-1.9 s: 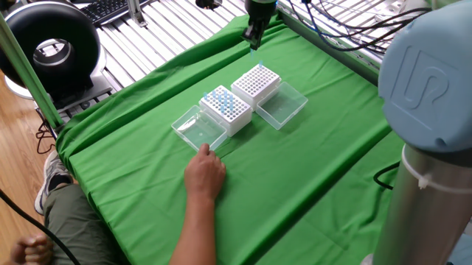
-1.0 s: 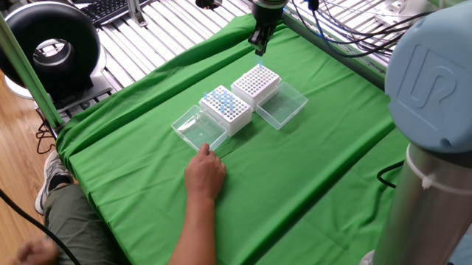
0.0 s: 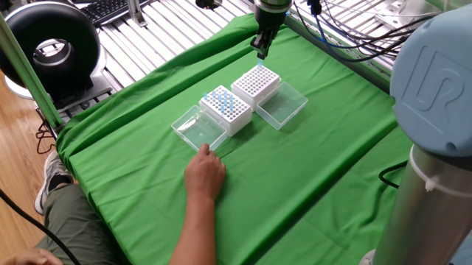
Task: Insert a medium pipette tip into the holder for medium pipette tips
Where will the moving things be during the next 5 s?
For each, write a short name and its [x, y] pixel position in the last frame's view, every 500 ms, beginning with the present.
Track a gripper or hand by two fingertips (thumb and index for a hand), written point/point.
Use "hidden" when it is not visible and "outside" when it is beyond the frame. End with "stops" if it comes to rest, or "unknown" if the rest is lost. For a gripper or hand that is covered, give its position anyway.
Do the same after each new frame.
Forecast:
hand on the left: [61, 262]/[52, 264] [61, 262]/[52, 264] [61, 262]/[52, 264] [61, 262]/[52, 264] [61, 262]/[52, 264] [61, 262]/[52, 264] [61, 262]/[52, 264] [61, 262]/[52, 264] [52, 256]/[56, 260] [47, 252]/[60, 259] [47, 252]/[60, 260]
gripper: [261, 58]/[261, 57] [260, 60]/[262, 57] [259, 64]/[264, 57] [251, 71]/[256, 65] [237, 84]/[243, 80] [232, 99]/[239, 95] [230, 107]/[238, 103] [230, 111]/[238, 106] [229, 112]/[236, 107] [231, 110]/[235, 108] [235, 108]/[236, 108]

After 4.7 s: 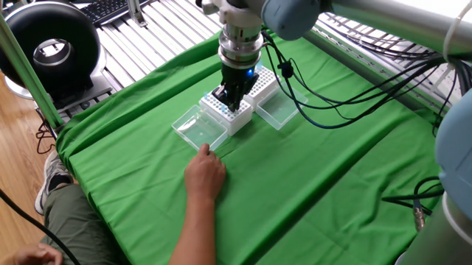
blue pipette tip: [234, 110] [235, 103] [236, 97] [241, 80] [248, 60] [249, 55] [252, 58] [254, 61] [256, 64] [257, 66] [257, 70]
gripper: [233, 110]/[235, 108] [235, 107]/[235, 107] [236, 97]/[237, 97] [240, 77]/[240, 77] [248, 55]/[248, 55] [250, 48]/[250, 48] [251, 50]/[251, 50] [254, 54]/[254, 53] [256, 57]/[256, 57] [257, 60]/[257, 60] [255, 66]/[260, 60]

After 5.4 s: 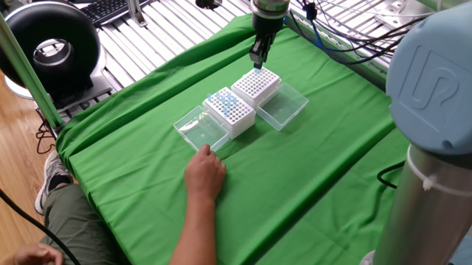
hand on the right: [199, 153]/[206, 145] [199, 153]/[206, 145] [199, 153]/[206, 145] [198, 154]/[205, 145] [214, 155]/[221, 146] [214, 155]/[222, 146] [212, 155]/[219, 146] [210, 155]/[217, 146] stops
gripper: [256, 69]/[261, 62] [245, 79]/[251, 73] [231, 94]/[238, 89] [223, 105]/[232, 100] [220, 110]/[229, 106] [221, 110]/[230, 105] [222, 109]/[231, 104] [223, 108]/[231, 104] [223, 109]/[231, 105] [224, 110]/[230, 107] [229, 109]/[229, 109]

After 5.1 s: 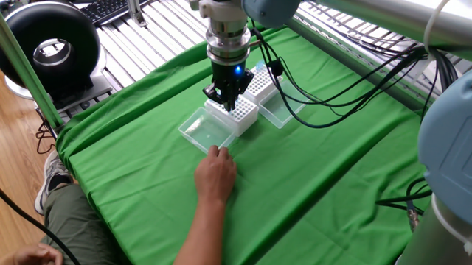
white tip box with clear lid: [220, 119] [221, 119] [218, 120] [215, 121] [210, 121] stops
blue pipette tip: [230, 112] [232, 107] [235, 91] [244, 70] [250, 59] [251, 57] [252, 57] [253, 61] [255, 63] stops
blue pipette tip: hidden [214, 98] [211, 98] [207, 99] [201, 100] stops
hand on the right: [206, 155]/[213, 146] [205, 155]/[211, 146] [201, 156]/[207, 146] [198, 157]/[205, 147] [196, 157]/[202, 147] stops
gripper: [230, 109]/[230, 109] [231, 102]/[231, 101] [233, 85]/[234, 85] [244, 62]/[244, 61] [250, 50]/[250, 50] [250, 49]/[250, 49] [252, 51]/[252, 51] [253, 55]/[254, 54] [255, 57]/[255, 56] stops

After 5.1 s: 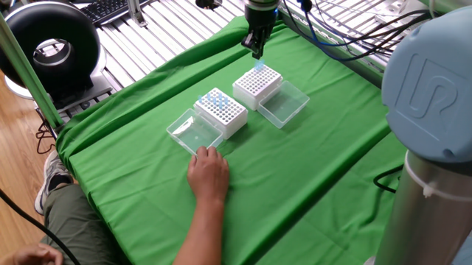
white tip box with clear lid: [209, 121] [209, 121] [207, 120] [201, 115] [202, 114] [206, 116] [211, 119] stops
blue pipette tip: [200, 100] [200, 100] [200, 98] [201, 92] [204, 92] [212, 93] [222, 96] stops
hand on the right: [194, 156]/[201, 147] [194, 156]/[201, 147] [188, 157]/[195, 148] [163, 163]/[170, 150] [176, 144]/[186, 131] [186, 130]/[199, 117] [186, 130]/[199, 117] stops
gripper: [257, 58]/[257, 57] [257, 58]/[257, 57] [257, 58]/[257, 58] [255, 63]/[259, 58] [255, 67]/[259, 60] [240, 74]/[245, 68] [224, 84]/[230, 80] [220, 91]/[227, 86] [218, 95]/[225, 90] [218, 98]/[225, 93] [221, 100]/[227, 96]

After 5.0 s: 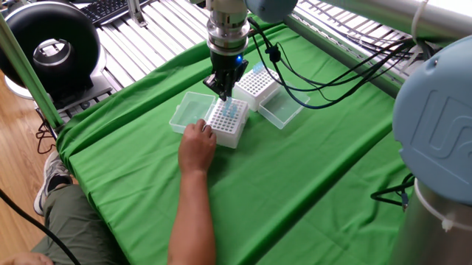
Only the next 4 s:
blue pipette tip: [225, 98] [226, 99] [229, 100] [230, 93] [234, 83] [244, 73] [253, 69] [255, 71] [255, 72]
hand on the right: [187, 130]/[201, 119] [187, 130]/[201, 120] [187, 131]/[201, 121] [187, 131]/[201, 121] [203, 127]/[217, 115] [262, 129]/[274, 116] [262, 132]/[271, 122] stops
gripper: [222, 100]/[227, 96] [225, 99]/[226, 99] [229, 96]/[229, 96] [230, 85]/[231, 85] [234, 74]/[235, 73] [247, 64]/[247, 64] [254, 62]/[254, 61] [255, 64]/[256, 64] [255, 65]/[256, 65]

